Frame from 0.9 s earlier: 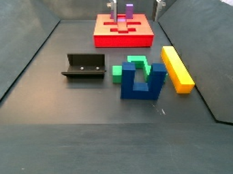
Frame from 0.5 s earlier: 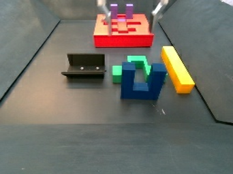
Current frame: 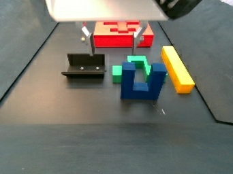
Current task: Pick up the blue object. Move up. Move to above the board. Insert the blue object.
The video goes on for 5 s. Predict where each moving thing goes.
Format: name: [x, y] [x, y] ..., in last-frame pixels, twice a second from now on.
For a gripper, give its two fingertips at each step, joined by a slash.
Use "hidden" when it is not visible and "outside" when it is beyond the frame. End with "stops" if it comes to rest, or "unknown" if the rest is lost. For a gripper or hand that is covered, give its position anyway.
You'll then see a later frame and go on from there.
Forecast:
blue U-shaped block: [142, 81] [142, 81] [142, 81] [141, 81] [139, 80] [139, 78] [139, 79] [140, 69] [149, 26] [155, 1] hidden
gripper: [93, 52]/[132, 52] [98, 57]/[135, 58] [105, 64]/[140, 65] [106, 73]/[139, 75] [116, 77]/[130, 78] [116, 75]/[131, 76] [115, 76]/[130, 76] [114, 65]/[130, 66] [116, 25]/[136, 26] outside outside

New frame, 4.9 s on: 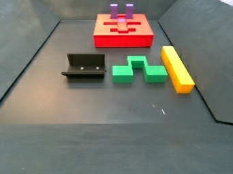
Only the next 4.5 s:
blue U-shaped block: hidden hidden hidden hidden hidden [120, 4] [118, 9] [119, 12] [123, 15] [125, 17]
gripper: outside outside outside outside outside outside [101, 5]/[112, 5] [103, 6]/[113, 6] [109, 13]/[118, 13] [110, 13]/[119, 13]

